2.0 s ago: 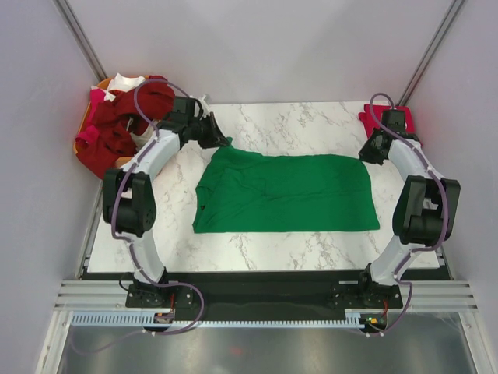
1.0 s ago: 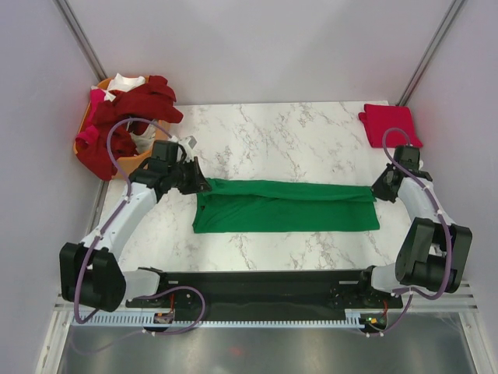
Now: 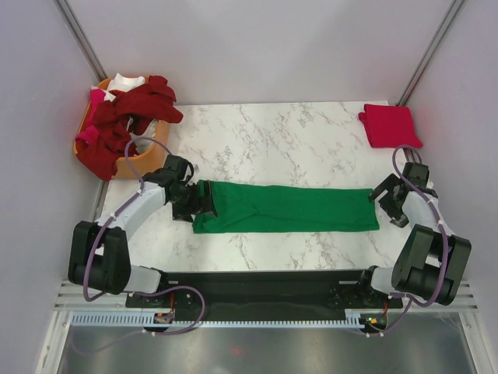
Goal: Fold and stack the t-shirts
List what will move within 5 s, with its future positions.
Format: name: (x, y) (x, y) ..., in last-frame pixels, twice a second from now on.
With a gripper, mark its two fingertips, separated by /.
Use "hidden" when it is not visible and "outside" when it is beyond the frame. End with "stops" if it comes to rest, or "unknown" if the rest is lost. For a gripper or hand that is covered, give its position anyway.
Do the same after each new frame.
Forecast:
green t-shirt: (283, 208) (283, 208) (285, 206) (297, 184) (300, 176) (300, 176) (300, 176) (297, 178) (287, 186) (268, 202) (268, 202)
robot's left gripper: (193, 220)/(216, 215) (189, 219)/(211, 214) (206, 212)/(206, 212) (232, 129)/(251, 124) (252, 137)/(275, 136) (305, 237)/(327, 244) (318, 244)/(338, 246) (337, 242)/(337, 242) (286, 256)/(286, 256) (243, 274)/(243, 274) (249, 270)/(249, 270)
robot's right gripper: (372, 201)/(390, 219) (355, 185)/(375, 200) (346, 184)/(365, 198) (340, 173)/(360, 186) (344, 188)/(366, 201) (378, 151)/(402, 169) (374, 161)/(398, 178) (373, 162)/(398, 179) (352, 176)/(375, 189) (301, 250)/(318, 257) (273, 275)/(289, 277)

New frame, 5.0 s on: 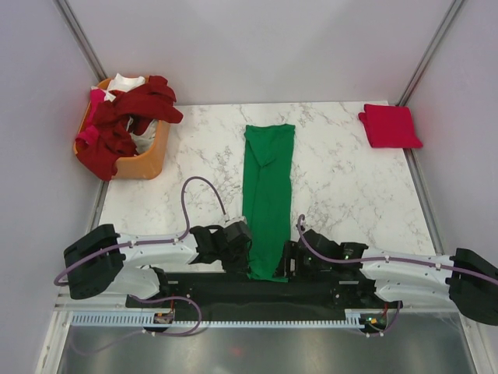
green t-shirt: (268, 202) (268, 201) (268, 196) (268, 189) (269, 177) (269, 173) stops
robot's left gripper: (249, 270)/(249, 270) (249, 269)/(249, 269) (248, 269)/(248, 269) (254, 247)/(254, 247) (256, 207)/(256, 207) (256, 182)/(256, 182) (243, 164)/(264, 156) (236, 155)/(256, 150) (240, 203)/(259, 201) (236, 210)/(254, 208) (232, 213)/(251, 211)
robot's right gripper: (274, 276)/(291, 278) (276, 272)/(284, 274) (284, 277)/(284, 277) (291, 239)/(291, 239) (294, 203)/(294, 203) (292, 181)/(292, 181) (285, 154)/(305, 157) (285, 165)/(288, 166) (272, 177)/(272, 177) (286, 168)/(286, 168) (291, 158)/(310, 159)

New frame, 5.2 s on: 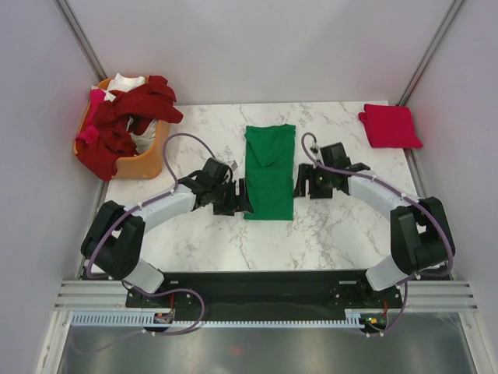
green t-shirt: (269, 172) (269, 172) (269, 172) (269, 174) (263, 186) (262, 188) (263, 183) (264, 180) (264, 180) (264, 179) (261, 175)
robot's left gripper: (234, 213)/(252, 211) (237, 219)/(253, 216) (243, 217)/(256, 214) (250, 217)/(250, 217) (246, 224)/(246, 224) (244, 217)/(244, 217) (249, 179)/(249, 179) (247, 167)/(247, 167) (223, 159)/(243, 151) (244, 147)/(257, 144) (246, 165)/(258, 163)
robot's right gripper: (293, 196)/(310, 197) (287, 214)/(299, 216) (284, 217)/(291, 218) (287, 219)/(287, 219) (284, 223)/(284, 223) (285, 208)/(285, 208) (285, 173)/(285, 173) (281, 158)/(281, 158) (282, 141)/(302, 145) (274, 141)/(274, 141) (269, 155)/(269, 155)

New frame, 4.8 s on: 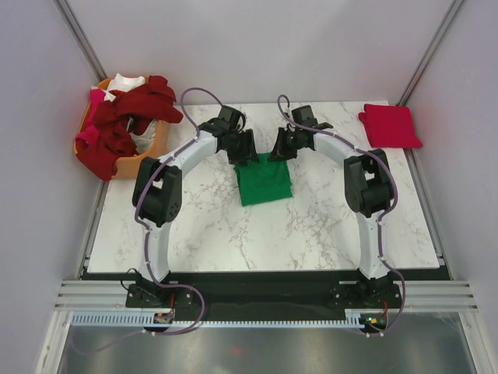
green t-shirt: (264, 179) (258, 171) (258, 168) (259, 169) (260, 170) (259, 171) (259, 171) (258, 171) (255, 171) (286, 157) (330, 131)
robot's left gripper: (247, 164)/(259, 162) (241, 159)/(252, 155) (234, 150)/(247, 145) (238, 165)/(249, 163) (240, 187)/(250, 185) (240, 190)/(250, 188) (231, 168)/(254, 165) (199, 186)/(224, 186) (184, 203)/(210, 203) (177, 202)/(204, 202) (177, 204)/(203, 204)
robot's right gripper: (270, 159)/(270, 159) (275, 152)/(276, 153) (287, 138)/(294, 141) (264, 161)/(264, 161) (277, 188)/(277, 188) (276, 185)/(286, 188) (284, 177)/(303, 180) (277, 169)/(292, 174) (273, 172)/(273, 172) (304, 151)/(304, 151) (345, 121)/(345, 121)

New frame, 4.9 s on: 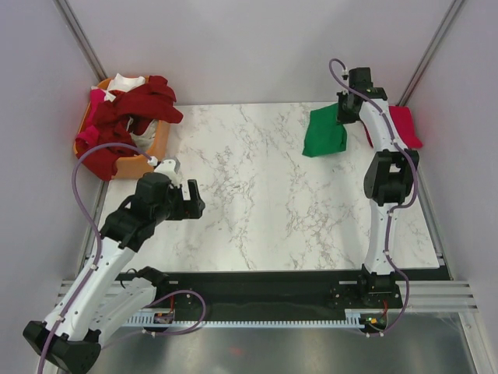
green t-shirt: (325, 132) (360, 124) (374, 121) (387, 120) (393, 121) stops
robot's right gripper: (341, 123)/(341, 123) (375, 116)/(375, 116) (395, 107)/(395, 107) (411, 112)/(412, 113) (398, 123)/(417, 135) (413, 74)/(435, 86) (394, 108)/(402, 115) (396, 92)/(406, 99) (387, 102)/(396, 109) (380, 91)/(394, 100) (406, 23)/(423, 31)

